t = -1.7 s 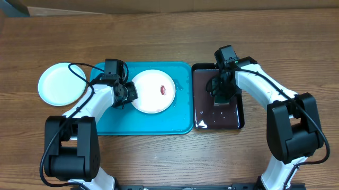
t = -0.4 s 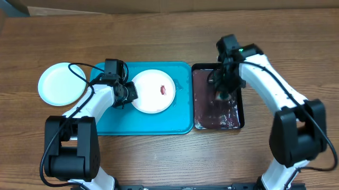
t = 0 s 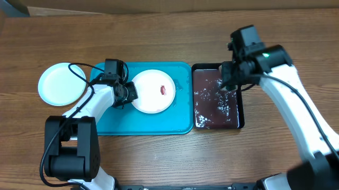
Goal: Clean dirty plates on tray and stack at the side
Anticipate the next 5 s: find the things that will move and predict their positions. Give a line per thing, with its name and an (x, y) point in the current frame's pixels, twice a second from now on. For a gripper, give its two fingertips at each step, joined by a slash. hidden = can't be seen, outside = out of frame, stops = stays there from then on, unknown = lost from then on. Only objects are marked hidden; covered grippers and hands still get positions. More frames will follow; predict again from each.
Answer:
green sponge: (227, 78) (233, 70) (240, 62) (238, 63) (234, 65) (230, 70) (228, 74) (225, 76) (219, 85) (203, 84) (176, 72)
robot's right gripper: (230, 77)/(230, 77) (244, 68)/(244, 68) (241, 64)/(241, 64) (240, 65)/(240, 65) (236, 66)/(236, 66) (232, 71)/(233, 71) (231, 75)/(231, 75) (227, 74)/(227, 74) (219, 82)/(219, 82) (217, 84)/(218, 84) (184, 64)/(184, 64)

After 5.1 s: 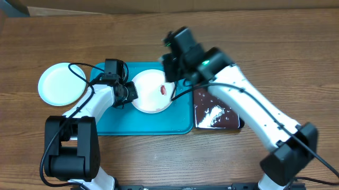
green sponge: (168, 69) (167, 78) (166, 88) (162, 94) (157, 82) (160, 83) (160, 87) (156, 83) (183, 79) (205, 85) (223, 92)
robot's right gripper: (172, 68)/(172, 68) (168, 80)/(168, 80) (169, 86)/(169, 86) (162, 92)/(162, 92) (152, 83)/(152, 83) (164, 81)/(164, 81) (160, 86)/(160, 86) (152, 87)/(152, 87) (187, 77)/(187, 77) (218, 84)/(218, 84) (218, 89)/(231, 91)

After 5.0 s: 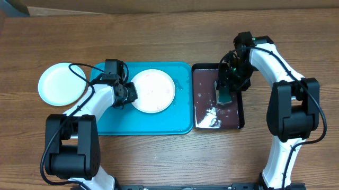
white plate with red stain: (153, 91) (153, 91) (153, 93) (142, 84) (167, 76) (193, 68) (218, 59) (221, 59) (215, 61) (220, 73) (228, 87)
robot's left gripper: (129, 98)/(132, 96) (128, 99)/(133, 97) (130, 99)/(130, 99) (119, 88)/(119, 88) (128, 71)/(128, 71) (174, 63)/(174, 64) (203, 58)/(203, 58) (210, 56)/(210, 56) (204, 58)/(204, 58) (201, 61)/(202, 61) (214, 84)/(214, 84)
robot's right gripper: (218, 89)/(231, 91) (231, 60)/(252, 67) (246, 55)/(267, 64) stops

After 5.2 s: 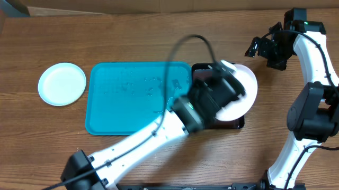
white plate with red stain: (231, 92) (158, 75) (88, 66) (56, 83) (56, 83) (60, 84) stops
robot's left gripper: (208, 79)/(208, 80) (139, 66)/(139, 66) (67, 82)/(67, 82) (40, 101)/(40, 101) (41, 101)/(41, 101) (45, 102)/(47, 98) (68, 77)/(82, 62) (123, 75)/(145, 69) (139, 76)/(162, 74) stops
robot's right gripper: (246, 55)/(267, 64) (246, 55)/(267, 64) (246, 55)/(267, 64) (246, 55)/(267, 64) (246, 55)/(267, 64) (246, 55)/(267, 64) (246, 55)/(267, 64) (246, 55)/(267, 64) (246, 55)/(267, 64) (244, 55)/(265, 64) (256, 30)/(285, 35)

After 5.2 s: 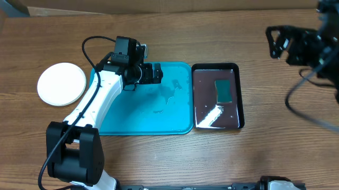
robot's left gripper: (139, 76)/(162, 74) (139, 76)/(161, 74) (139, 76)/(161, 74) (139, 76)/(161, 74) (139, 76)/(161, 74) (139, 76)/(161, 74) (139, 76)/(161, 74) (139, 76)/(161, 74) (139, 76)/(161, 74) (139, 76)/(161, 74) (127, 57)/(154, 58)
robot's right gripper: (267, 33)/(301, 35) (299, 78)/outside (289, 125)/outside (260, 116)/(300, 102) (247, 109)/(280, 98) (244, 107)/(274, 100) (242, 110)/(270, 104) stops

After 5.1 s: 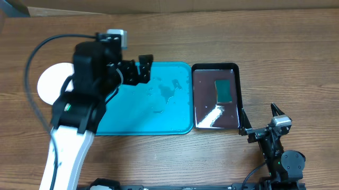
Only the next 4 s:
robot's left gripper: (122, 56)/(151, 57) (93, 94)/(124, 93) (70, 103)/(107, 108) (89, 103)/(117, 104) (98, 113)/(123, 110) stops

